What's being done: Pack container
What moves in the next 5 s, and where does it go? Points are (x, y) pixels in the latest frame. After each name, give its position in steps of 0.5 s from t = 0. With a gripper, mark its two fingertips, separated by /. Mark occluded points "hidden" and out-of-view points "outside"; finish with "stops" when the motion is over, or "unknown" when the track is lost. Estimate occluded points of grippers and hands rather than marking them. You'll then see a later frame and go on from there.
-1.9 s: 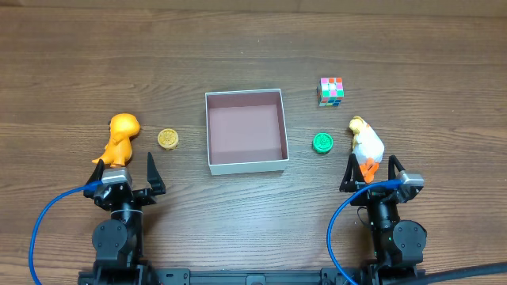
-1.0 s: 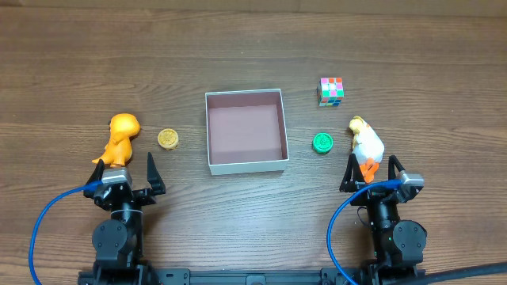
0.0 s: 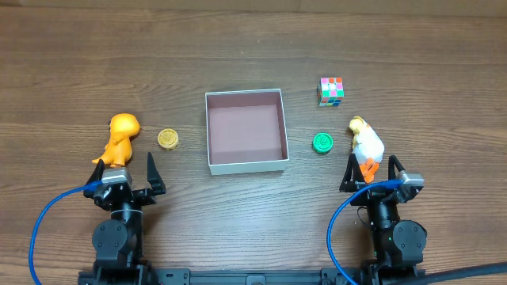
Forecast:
robot's right gripper: (352, 156)/(390, 157) (352, 156)/(390, 157) (352, 156)/(390, 157) (355, 152)/(389, 152) (359, 123)/(399, 125) (350, 69)/(391, 74) (336, 86)/(373, 92) (324, 91)/(361, 93) (327, 81)/(364, 82) (317, 96)/(352, 96) (313, 96)/(347, 96)

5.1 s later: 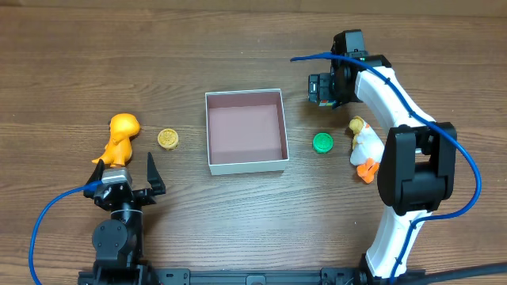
multicolored puzzle cube: (330, 92) (330, 92) (330, 92) (330, 92) (330, 92) (330, 92) (331, 89) (334, 61) (311, 66) (287, 88) (274, 104)
robot's right gripper: (312, 93)/(346, 93) (314, 90)/(348, 88) (314, 91)/(348, 90) (314, 94)/(347, 92) (318, 92)/(342, 91) (321, 91)/(340, 90) (322, 91)/(341, 90) (333, 46)/(355, 47) (297, 65)/(321, 67) (268, 80)/(292, 80) (264, 101)/(286, 101)

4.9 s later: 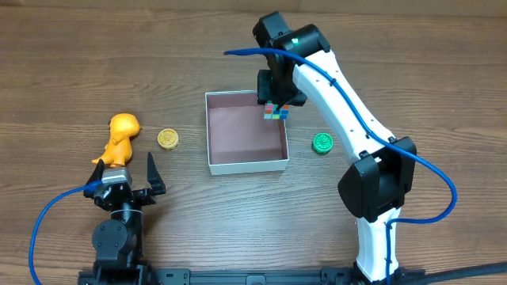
multicolored puzzle cube: (276, 104) (264, 104) (261, 109) (261, 112) (263, 112) (264, 112) (265, 110) (267, 111) (269, 112) stops
robot's right gripper: (265, 101)/(287, 101) (251, 101)/(273, 100) (249, 108)/(270, 106) (250, 108)/(270, 106) (252, 112)/(272, 110) (253, 109)/(274, 107) (253, 107)/(273, 105) (257, 107)/(279, 104) (258, 109)/(281, 107) (247, 79)/(280, 74) (258, 89)/(258, 89)

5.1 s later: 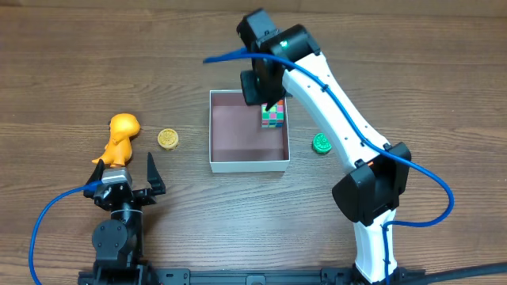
robot's right gripper: (259, 99)/(259, 99) (264, 121)/(264, 121) (265, 126)/(265, 126) (273, 118)/(273, 118) (274, 120)/(274, 120) (274, 90)/(276, 90) (344, 68)/(356, 71) (366, 77)/(406, 93) (370, 137)/(406, 155) (360, 144)/(396, 154) (353, 141)/(388, 146)

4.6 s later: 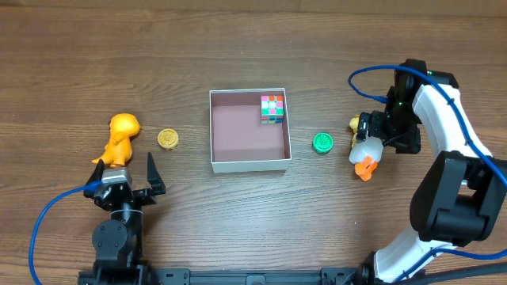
white plush duck: (366, 147) (366, 147) (366, 147) (366, 147) (366, 147) (366, 147) (365, 147) (366, 148) (372, 112) (317, 96) (293, 101)
robot's right gripper: (359, 143)/(395, 151) (352, 141)/(387, 147) (354, 141)/(390, 146) (349, 145)/(384, 148) (349, 147)/(385, 150) (348, 154)/(383, 157) (353, 154)/(378, 156) (360, 154)/(372, 156) (365, 120)/(378, 122) (310, 97)/(323, 97) (264, 112)/(277, 111)

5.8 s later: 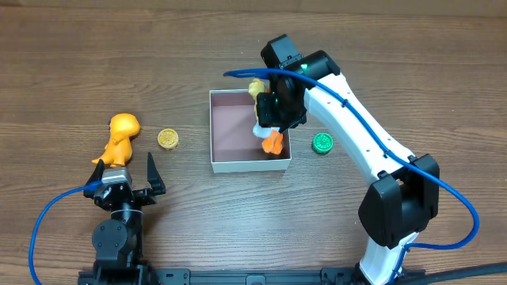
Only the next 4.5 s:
white plush duck: (266, 117) (267, 123) (269, 126) (270, 129) (269, 129) (270, 130) (273, 136) stops
robot's right gripper: (261, 125)/(273, 125) (260, 131)/(274, 131) (263, 132)/(277, 132) (265, 138)/(279, 137) (261, 137)/(283, 136) (260, 133)/(283, 132) (261, 135)/(288, 133) (260, 132)/(291, 130) (266, 107)/(267, 107) (254, 118)/(254, 118)

